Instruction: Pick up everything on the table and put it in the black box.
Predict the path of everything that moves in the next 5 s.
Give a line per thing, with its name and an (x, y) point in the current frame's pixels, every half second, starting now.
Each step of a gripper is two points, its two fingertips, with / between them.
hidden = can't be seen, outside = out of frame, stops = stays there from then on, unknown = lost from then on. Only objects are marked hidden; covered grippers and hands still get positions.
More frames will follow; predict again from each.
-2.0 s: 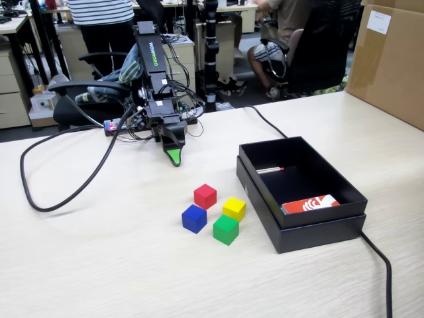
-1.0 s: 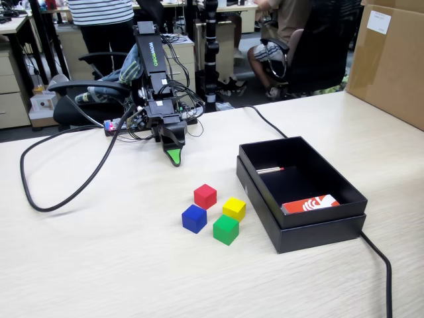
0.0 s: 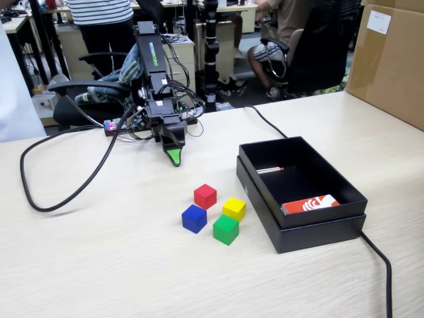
red cube: (205, 197) (205, 197) (202, 191) (198, 183) (249, 147) (283, 141) (283, 168) (283, 179) stops
blue cube: (194, 219) (194, 219) (194, 219) (194, 219) (194, 219) (194, 219) (194, 219) (194, 219) (194, 219) (189, 215) (228, 199)
black robot gripper: (177, 166)/(181, 148) (186, 162)/(191, 159) (191, 168)/(198, 172) (195, 177)/(204, 184) (246, 146)/(262, 151) (267, 127)/(289, 127) (247, 133)/(271, 129) (189, 152)/(211, 148) (187, 199)/(209, 215) (187, 211)/(197, 224) (225, 195)/(237, 207)

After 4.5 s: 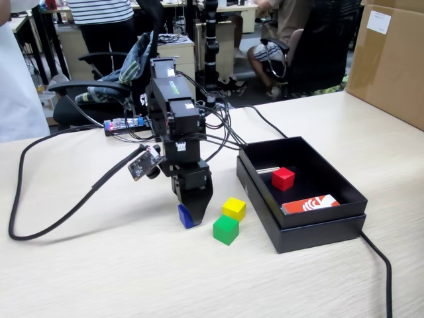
blue cube: (189, 215) (228, 199) (267, 183) (276, 188) stops
yellow cube: (234, 210) (234, 210) (234, 210) (234, 210) (234, 210) (234, 210) (235, 200) (240, 148) (255, 154) (271, 160) (286, 166)
black robot gripper: (187, 211)/(197, 224) (225, 195)/(237, 207) (262, 178)/(276, 190) (271, 175)/(290, 181) (240, 167)/(266, 166) (224, 181)/(251, 185) (224, 196)/(249, 208) (235, 147)/(254, 156) (229, 154)/(250, 159) (222, 160)/(247, 161) (216, 167)/(243, 164)

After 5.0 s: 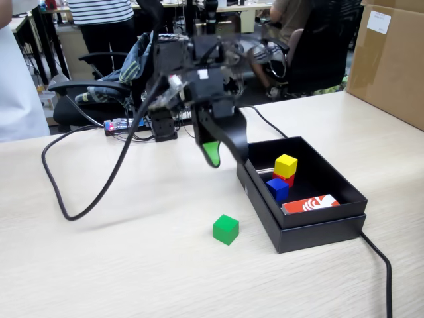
green cube: (226, 229) (222, 224) (218, 220) (266, 151) (274, 164) (273, 173) stops
black robot gripper: (216, 167)/(243, 164) (214, 189)/(236, 193) (212, 210)/(229, 222) (260, 150)/(280, 155) (268, 160)/(285, 169) (265, 161)/(291, 163) (235, 135)/(258, 126) (189, 133)/(199, 121) (181, 150)/(185, 138) (179, 156)/(183, 142) (178, 163)/(181, 147)

